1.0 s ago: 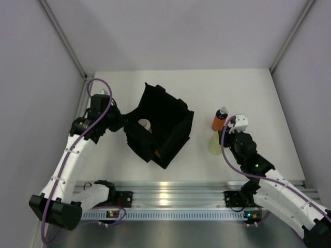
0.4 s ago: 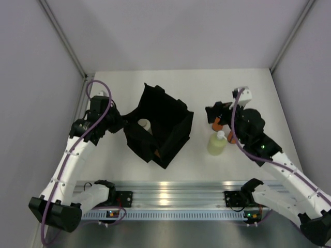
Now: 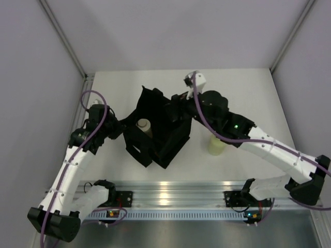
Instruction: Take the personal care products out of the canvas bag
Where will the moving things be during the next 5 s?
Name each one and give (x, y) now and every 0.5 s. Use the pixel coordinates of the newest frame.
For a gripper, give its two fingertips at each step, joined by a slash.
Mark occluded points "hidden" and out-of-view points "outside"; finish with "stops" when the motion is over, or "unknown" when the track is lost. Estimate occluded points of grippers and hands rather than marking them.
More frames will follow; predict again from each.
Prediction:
cream lotion bottle: (145, 130) (144, 132) (145, 132) (145, 132) (145, 132) (146, 131) (147, 128) (149, 124) (149, 113) (153, 107) (160, 101)
right gripper: (171, 120)/(168, 108) (147, 136)/(146, 125) (142, 130)/(148, 125) (140, 129)/(148, 125) (140, 127)/(148, 125) (141, 126)/(149, 124) (143, 124)/(151, 121) (144, 120)/(153, 117) (145, 108)/(155, 106) (148, 99)/(158, 100) (154, 91)/(165, 94)

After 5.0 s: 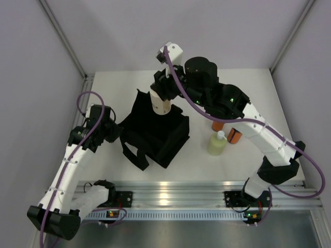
black canvas bag: (155, 129) (155, 129) (155, 129) (155, 129) (155, 129) (155, 129) (156, 128) (157, 123) (154, 120) stops
cream lotion bottle: (160, 100) (183, 83) (210, 81) (233, 92) (237, 103) (236, 115) (235, 122) stops
left gripper: (122, 130)/(123, 127) (122, 130)/(123, 127) (122, 130)/(123, 127) (123, 130)/(124, 127) (123, 129)/(124, 126) (123, 128)/(124, 125) (124, 125)/(125, 122) (123, 117)/(124, 115) (118, 110)/(122, 107) (98, 113)/(114, 102) (81, 134)/(101, 124)
right gripper: (155, 91)/(165, 94) (179, 72)/(190, 76) (206, 70)/(217, 73) (232, 82)/(242, 85) (236, 94)/(246, 97) (234, 108)/(244, 110) (234, 111)/(245, 113) (235, 94)/(249, 98) (244, 94)/(258, 99) (256, 99)/(271, 105) (266, 131)/(281, 138)

